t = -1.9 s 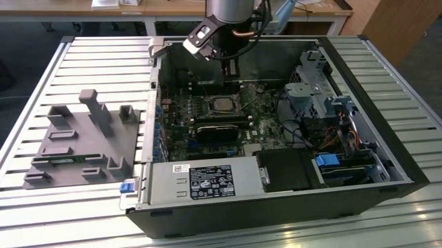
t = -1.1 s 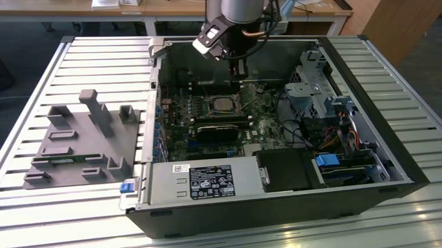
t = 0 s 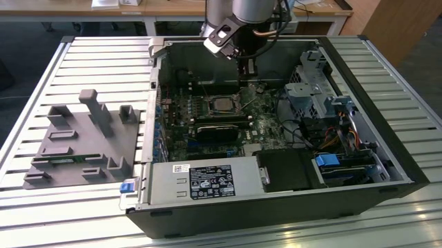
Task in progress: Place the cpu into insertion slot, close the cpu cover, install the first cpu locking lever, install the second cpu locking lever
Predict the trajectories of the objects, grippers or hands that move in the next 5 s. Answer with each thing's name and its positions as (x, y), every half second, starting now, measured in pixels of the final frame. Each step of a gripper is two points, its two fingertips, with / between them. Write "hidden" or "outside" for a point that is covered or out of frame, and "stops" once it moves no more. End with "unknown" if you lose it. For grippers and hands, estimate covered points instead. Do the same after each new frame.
gripper: (241, 90)/(241, 90) (244, 90)/(244, 90) (249, 91)/(249, 90) (253, 91)/(253, 90) (255, 91)/(255, 91) (258, 91)/(258, 90) (259, 91)/(259, 91) (260, 92)/(260, 92) (260, 93)/(260, 93) (259, 94)/(259, 94) (256, 95)/(256, 95)

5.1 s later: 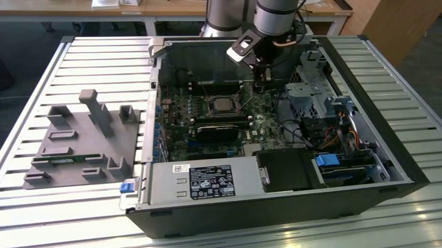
metal CPU locking lever: (247, 103) (244, 103) (241, 103) (239, 103) (237, 103) (235, 104) (234, 104) (233, 106) (231, 107) stops
gripper: (255, 95)/(255, 95) (249, 95)/(249, 95) (243, 96)/(243, 95) (238, 96)/(238, 96) (236, 98)/(236, 97) (232, 100)/(232, 100) (229, 101)/(229, 101) (225, 102)/(225, 102) (221, 103)/(221, 103) (218, 105)/(218, 104) (216, 106)/(216, 106)

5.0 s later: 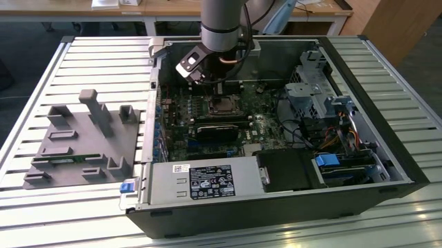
gripper: (216, 106)/(216, 106) (216, 107)/(216, 107) (216, 106)/(216, 106) (216, 104)/(216, 104) (219, 104)/(219, 104) (222, 104)/(222, 104) (224, 104)/(224, 104) (224, 104)/(224, 104) (224, 104)/(224, 103) (224, 102)/(224, 102) (224, 98)/(224, 98)

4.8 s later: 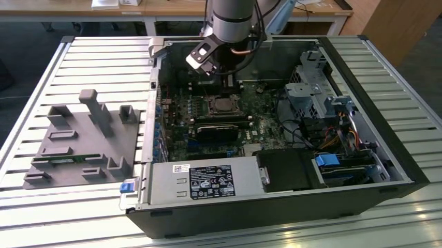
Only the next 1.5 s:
gripper: (224, 100)/(224, 100) (225, 95)/(225, 94) (225, 88)/(225, 88) (226, 87)/(226, 87)

